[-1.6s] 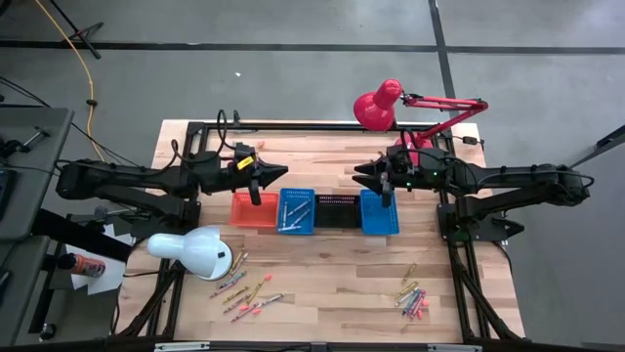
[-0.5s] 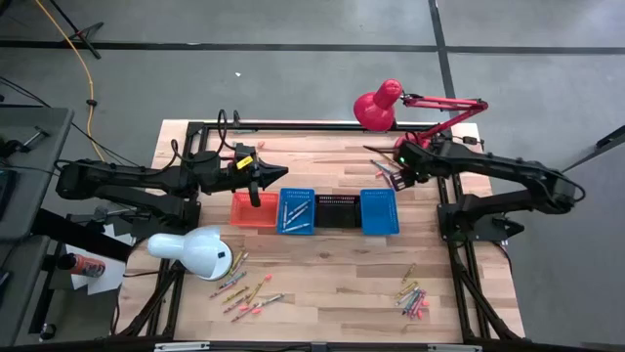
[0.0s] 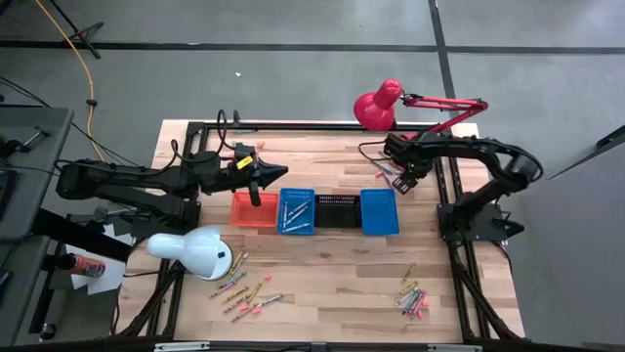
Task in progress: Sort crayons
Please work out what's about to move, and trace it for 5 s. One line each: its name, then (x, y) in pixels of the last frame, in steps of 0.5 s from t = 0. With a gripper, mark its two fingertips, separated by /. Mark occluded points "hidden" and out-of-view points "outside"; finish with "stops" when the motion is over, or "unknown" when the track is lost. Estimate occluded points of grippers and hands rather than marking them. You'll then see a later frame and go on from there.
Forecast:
gray crayon: (389, 167) (389, 167) (389, 167) (389, 168) (387, 170) (382, 172) (363, 175) (333, 180) (318, 190) (307, 198) (297, 206)
robot's right gripper: (412, 182)/(419, 175) (413, 181)/(418, 173) (412, 186)/(414, 180) (416, 189)/(416, 189) (418, 194)/(418, 194) (407, 203)/(407, 203) (359, 192)/(359, 192) (334, 187)/(334, 187) (309, 202)/(309, 202) (294, 210)/(294, 210) (293, 220)/(296, 214)

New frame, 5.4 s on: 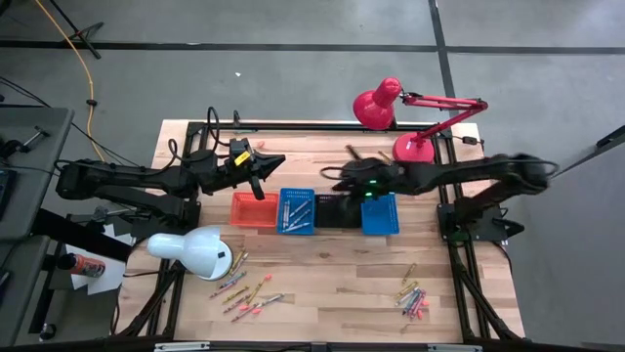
gray crayon: (239, 264) (239, 264) (239, 264) (239, 264) (239, 264) (239, 264) (239, 262) (241, 258) (255, 238) (278, 219) (267, 232)
robot's left gripper: (285, 157)/(285, 157) (294, 164)/(295, 164) (260, 213)/(265, 219) (243, 241)/(251, 249) (245, 252)/(254, 259) (243, 255)/(251, 262) (247, 256)/(248, 257) (251, 252)/(251, 252) (270, 227)/(270, 227) (286, 217)/(286, 217) (271, 238)/(271, 238)
robot's right gripper: (331, 198)/(335, 188) (356, 187)/(362, 180) stops

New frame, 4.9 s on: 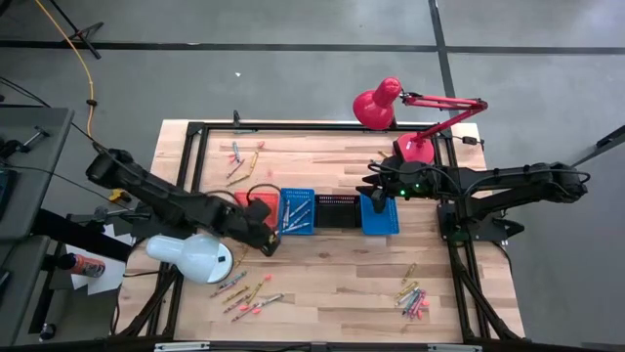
gray crayon: (288, 212) (288, 212) (288, 212) (292, 213) (299, 214) (305, 215) (313, 216) stops
gray crayon: (267, 232) hidden hidden hidden hidden hidden (276, 231) (286, 213) (292, 189) (292, 180) (292, 180)
blue tray with gray crayons: (296, 211) (296, 211) (296, 211) (300, 212) (306, 212) (312, 213) stops
black tray: (338, 211) (338, 211) (338, 211) (342, 211) (348, 210) (354, 209) (362, 209) (362, 208) (362, 208) (360, 208) (357, 209)
empty blue tray: (379, 211) (379, 211) (379, 211) (383, 211) (389, 211) (396, 210) (405, 209) (406, 209) (406, 209) (404, 210) (399, 211)
robot's left gripper: (272, 233)/(272, 233) (271, 243)/(271, 243) (275, 244)/(280, 246) (276, 240)/(283, 242) (279, 244)/(285, 247) (278, 246)/(279, 247) (271, 248)/(271, 248) (282, 223)/(282, 223) (287, 192)/(287, 192) (285, 185)/(285, 185) (286, 186)/(286, 186)
robot's right gripper: (357, 188)/(362, 180) (360, 191)/(366, 183) (360, 191)/(366, 183) (360, 191)/(366, 183) (360, 191)/(366, 183) (360, 191)/(366, 183) (360, 191)/(366, 183) (368, 192)/(375, 186) (417, 199)/(418, 199) (426, 195)/(426, 195) (428, 206)/(428, 206)

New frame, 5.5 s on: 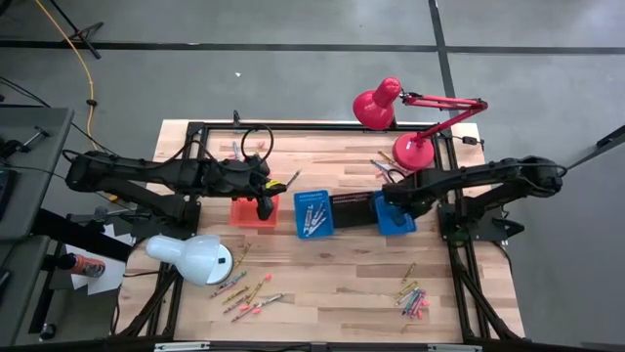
gray crayon: (311, 216) (293, 215) (286, 215) (286, 215) (286, 215) hidden hidden hidden (286, 215) stops
gray crayon: (292, 180) (282, 175) (278, 181) (285, 201) (292, 210) hidden hidden hidden (292, 211) stops
blue tray with gray crayons: (313, 214) (295, 213) (288, 212) stops
black tray: (353, 209) (336, 210) (328, 210) stops
empty blue tray: (394, 212) (376, 214) (369, 214) stops
robot's left gripper: (285, 188)/(285, 188) (273, 181)/(273, 181) (270, 188)/(270, 188) (279, 220)/(279, 220) (282, 218)/(282, 218) (286, 193)/(287, 193) (311, 211)/(314, 220) (319, 247)/(320, 259) (305, 270)/(308, 281) (284, 281)/(288, 293) (277, 288)/(280, 300)
robot's right gripper: (413, 213)/(413, 213) (394, 216)/(394, 216) (393, 214)/(393, 214) (401, 204)/(401, 204) (401, 203)/(401, 203) (394, 201)/(394, 201) (393, 200)/(393, 200) (380, 214)/(380, 214) (381, 222)/(381, 222) stops

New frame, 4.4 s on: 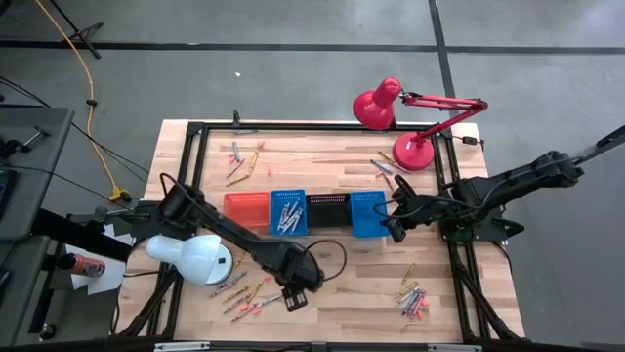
gray crayon: (270, 300) (270, 300) (270, 296) (277, 283) hidden (291, 208) (288, 208) (288, 209) stops
robot's left gripper: (288, 279)/(292, 290) (277, 289)/(280, 300) (280, 290)/(280, 291) (291, 280)/(291, 280) (319, 218)/(319, 218) (296, 199)/(296, 199) (287, 198)/(287, 198) (285, 198)/(287, 198) (286, 193)/(292, 194) (296, 176)/(297, 185) (295, 183)/(297, 192)
robot's right gripper: (381, 223)/(381, 223) (381, 223)/(381, 223) (381, 222)/(381, 222) (382, 221)/(382, 221) (384, 221)/(384, 221) (385, 221)/(385, 221) (385, 219)/(385, 219) (384, 219)/(384, 219) (384, 219)/(384, 219) (373, 228)/(373, 227) (398, 282)/(396, 268)

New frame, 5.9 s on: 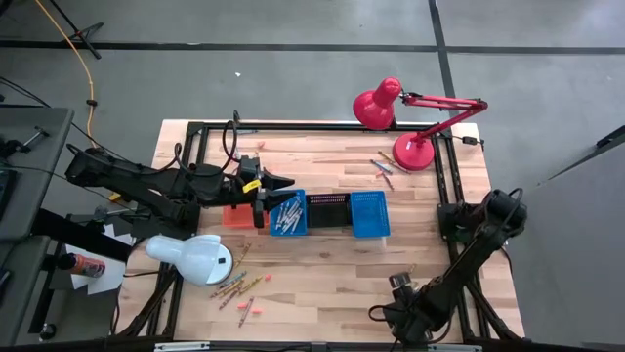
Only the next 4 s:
gray crayon: hidden hidden hidden hidden hidden hidden (325, 242) (311, 215) (307, 206)
robot's left gripper: (295, 183)/(297, 192) (295, 182)/(297, 191) (295, 182)/(297, 191) (295, 181)/(297, 191) (294, 180)/(296, 189) (294, 180)/(296, 189) (294, 178)/(296, 188) (284, 167)/(285, 178) (284, 157)/(286, 167)
robot's right gripper: (402, 314)/(397, 303) (398, 310)/(395, 303) (399, 310)/(396, 303) (399, 307)/(398, 305) (399, 304)/(399, 304) (397, 291)/(397, 291) (328, 250)/(328, 250) (308, 199)/(308, 199) (306, 194)/(306, 194)

